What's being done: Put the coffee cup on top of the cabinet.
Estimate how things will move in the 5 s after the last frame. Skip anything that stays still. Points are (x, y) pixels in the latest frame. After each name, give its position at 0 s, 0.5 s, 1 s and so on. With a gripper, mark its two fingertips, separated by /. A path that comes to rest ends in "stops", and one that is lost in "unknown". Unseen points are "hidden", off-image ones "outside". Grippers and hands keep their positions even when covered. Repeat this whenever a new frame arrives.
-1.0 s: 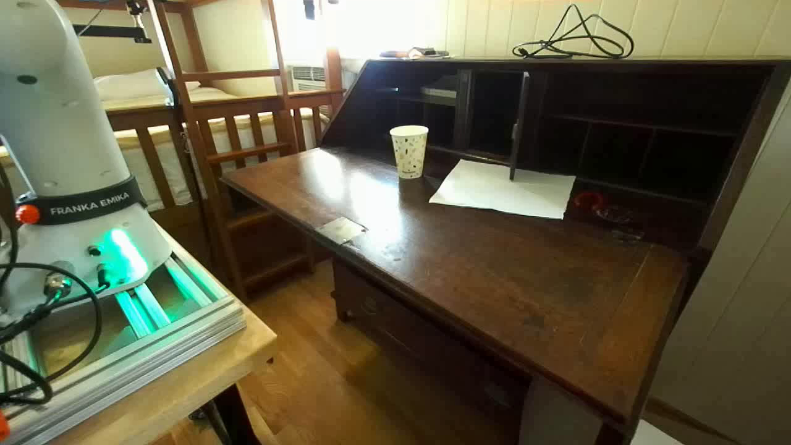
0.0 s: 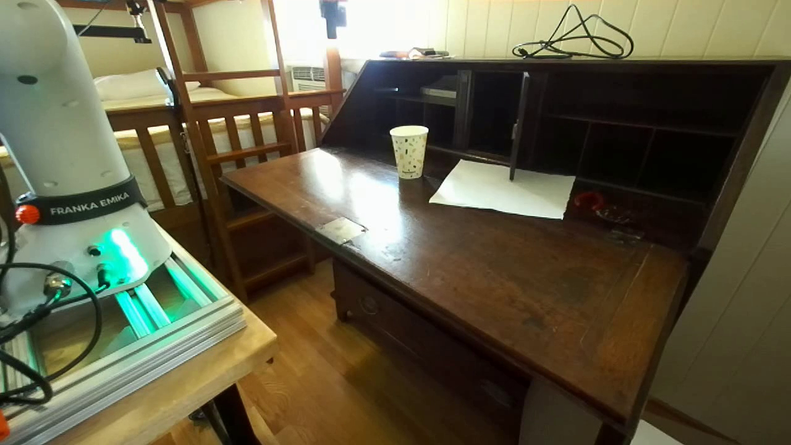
patterned paper coffee cup: (409, 152) (409, 152) (409, 152) (409, 152) (409, 152) (409, 152) (409, 152) (411, 105) (413, 51) (415, 24) (422, 28)
gripper: (345, 28)/(336, 39) (352, 75)/(342, 75) (362, 79)/(349, 77) (391, 96)/(371, 92) (399, 126)/(377, 121) (402, 139)/(382, 134) (405, 135)/(396, 134) (402, 128)/(401, 128) (400, 40)/(400, 40) (404, 4)/(403, 4) (411, 4)/(410, 4)

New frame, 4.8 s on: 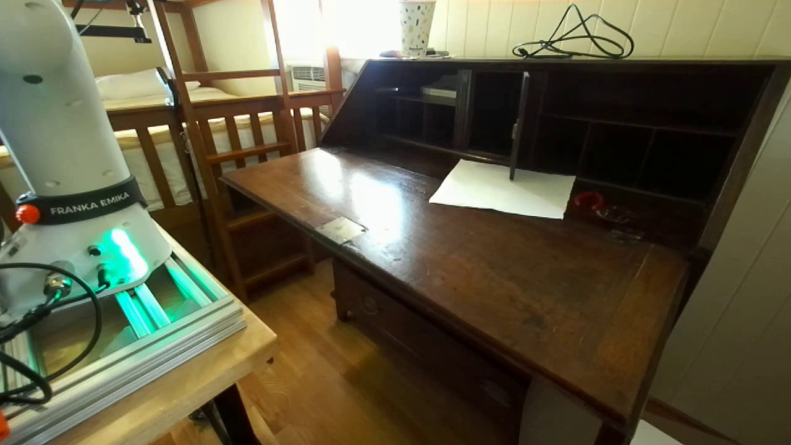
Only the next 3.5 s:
patterned paper coffee cup: (417, 27) (429, 30) (439, 27) (449, 23) (456, 22) (457, 27) (458, 32) (459, 35)
gripper: (405, 7)/(404, 7) (417, 11)/(416, 11) (436, 3)/(436, 3) (439, 2)/(439, 3) (444, 8)/(444, 9) (449, 17)/(447, 17) (456, 12)/(442, 17) outside

